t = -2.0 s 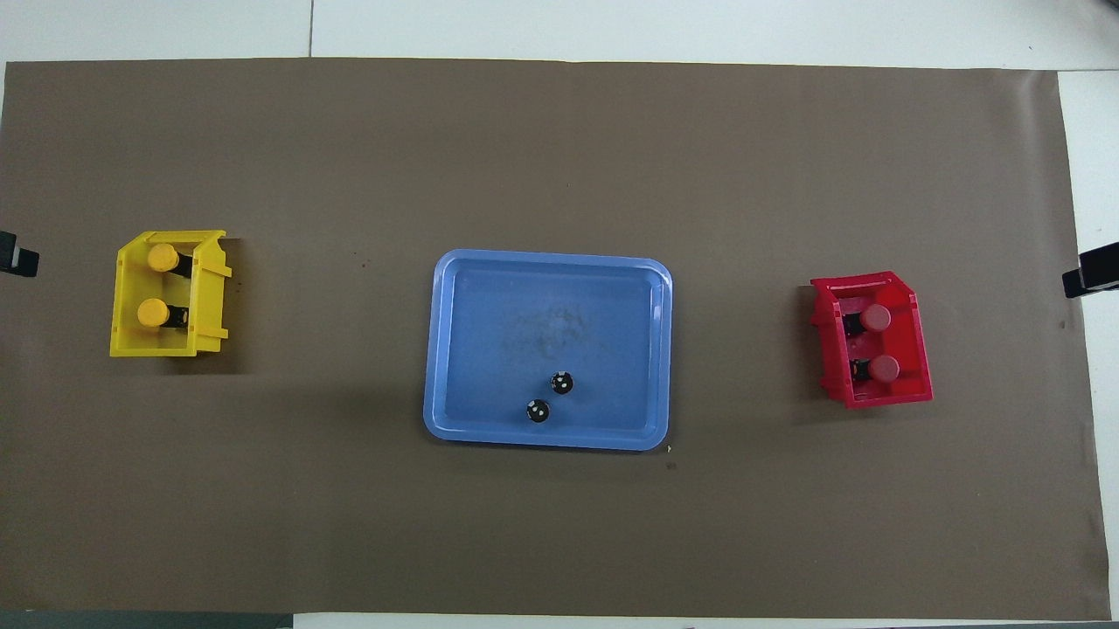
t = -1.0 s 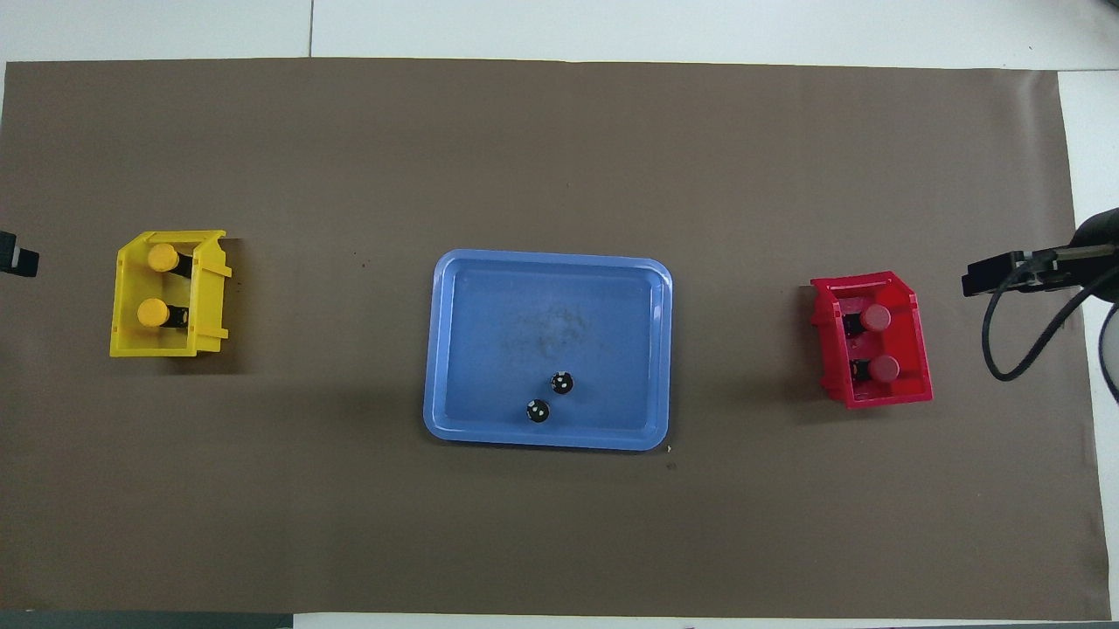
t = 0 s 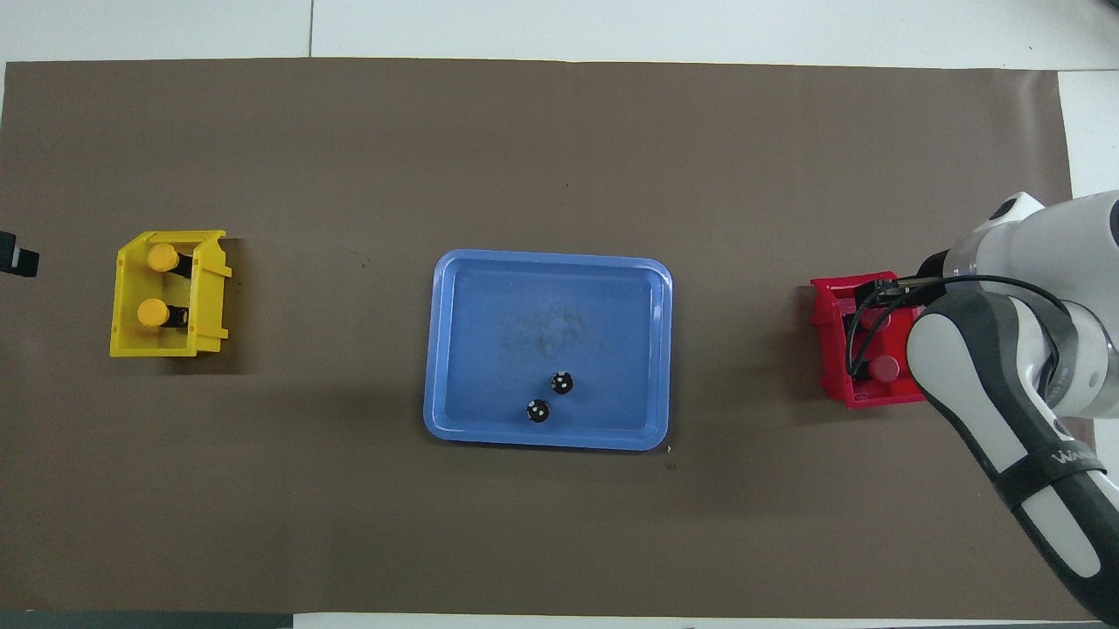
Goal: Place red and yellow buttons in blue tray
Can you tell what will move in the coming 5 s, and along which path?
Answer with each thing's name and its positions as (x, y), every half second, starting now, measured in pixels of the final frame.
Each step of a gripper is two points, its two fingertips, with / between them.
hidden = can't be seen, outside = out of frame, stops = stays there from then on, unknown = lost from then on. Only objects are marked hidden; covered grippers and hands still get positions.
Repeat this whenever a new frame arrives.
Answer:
red push button: (869, 320) (869, 320) (869, 320) (870, 318) (890, 300) (830, 276) (658, 282) (565, 292) (562, 308) stops
robot's left gripper: (23, 264)/outside (23, 264)/outside (23, 264)/outside (23, 264)/outside (23, 264)/outside (30, 263)/outside (23, 258)/outside (110, 257)/(38, 258) (147, 241)/(100, 242) (179, 250)/(135, 250) (175, 253)/(147, 252)
robot's right gripper: (910, 299)/(860, 301) (901, 309)/(856, 312) (894, 316)/(854, 318) (887, 317)/(859, 318) (913, 299)/(883, 301) (862, 251)/(828, 251) (661, 268)/(629, 264) (585, 307)/(557, 303) (596, 306)/(548, 300) (771, 261)/(696, 257) (941, 321)/(870, 323)

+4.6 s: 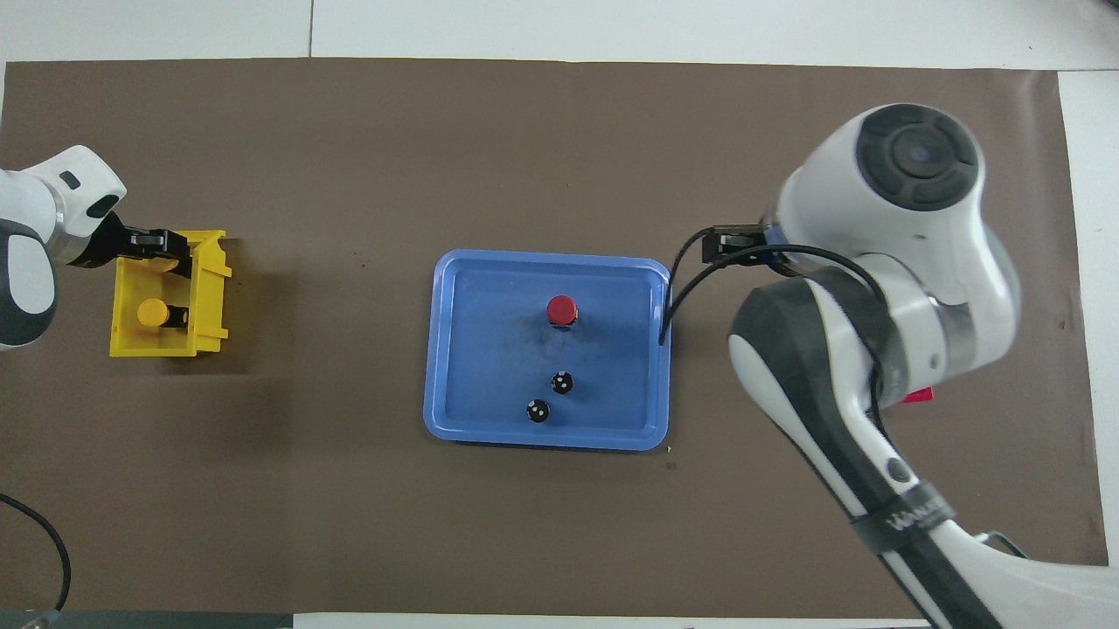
red push button: hidden (876, 369) (876, 369) (876, 369) (876, 369) (876, 369) (885, 360) (898, 335) (785, 270) (617, 289) (623, 310)
yellow push button: (170, 260) (170, 260) (119, 224) (397, 270) (501, 311) stops
robot's left gripper: (181, 251)/(136, 251) (174, 253)/(147, 252) (124, 208)/(89, 204) (422, 250)/(391, 251) (508, 302)/(480, 302) (514, 300)/(478, 302) (470, 271)/(399, 279) (183, 232)/(106, 236) (138, 246)/(75, 251) (161, 275)/(114, 279) (165, 300)/(120, 305)
robot's right gripper: (805, 262)/(729, 260) (941, 326)/(872, 329) (915, 344)/(862, 348) (905, 352)/(860, 354) (907, 359)/(867, 363) (903, 364)/(864, 368) (894, 365)/(867, 367) (948, 320)/(917, 325) (814, 260)/(779, 263) (651, 283)/(621, 281) (644, 310)/(616, 307)

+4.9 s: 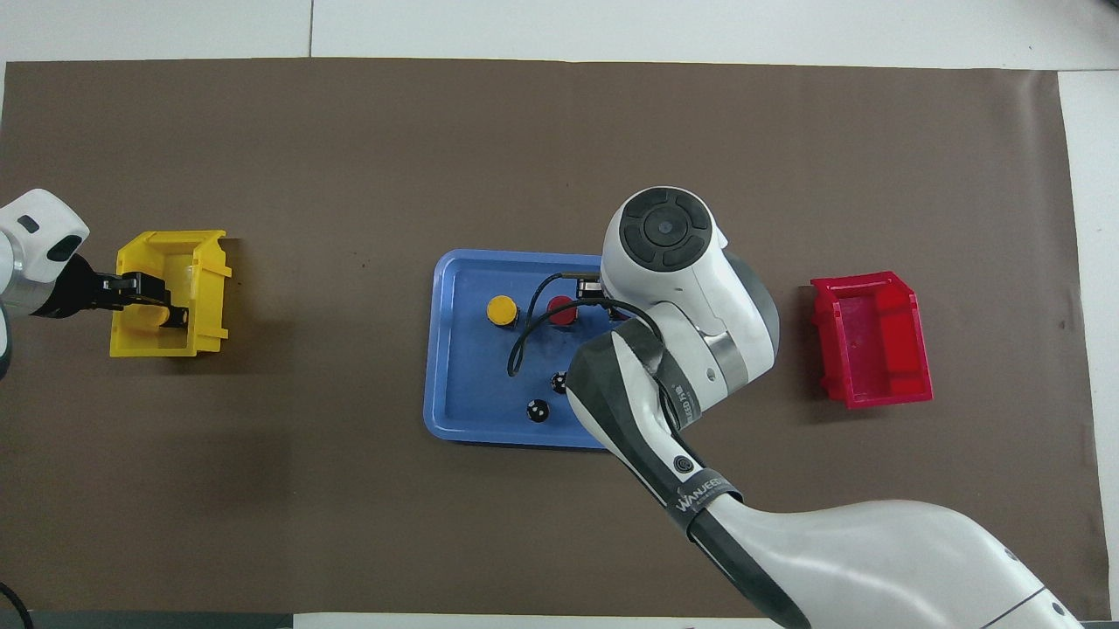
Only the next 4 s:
yellow push button: (161, 314) (161, 314) (104, 283) (347, 280) (434, 303) (444, 311) (455, 314) stops
robot's left gripper: (162, 297)/(117, 301) (170, 304)/(129, 308) (105, 271)/(72, 270) (350, 263)/(319, 263) (444, 289)/(415, 289) (452, 296)/(424, 296) (464, 301)/(435, 301) (457, 281)/(390, 283) (245, 248)/(161, 251)
robot's right gripper: (644, 305)/(616, 303) (659, 306)/(613, 302) (796, 239)/(717, 229) (1013, 241)/(912, 233) outside/(1041, 274) outside/(1051, 286) outside/(1051, 287) outside/(1059, 290) outside/(1061, 291)

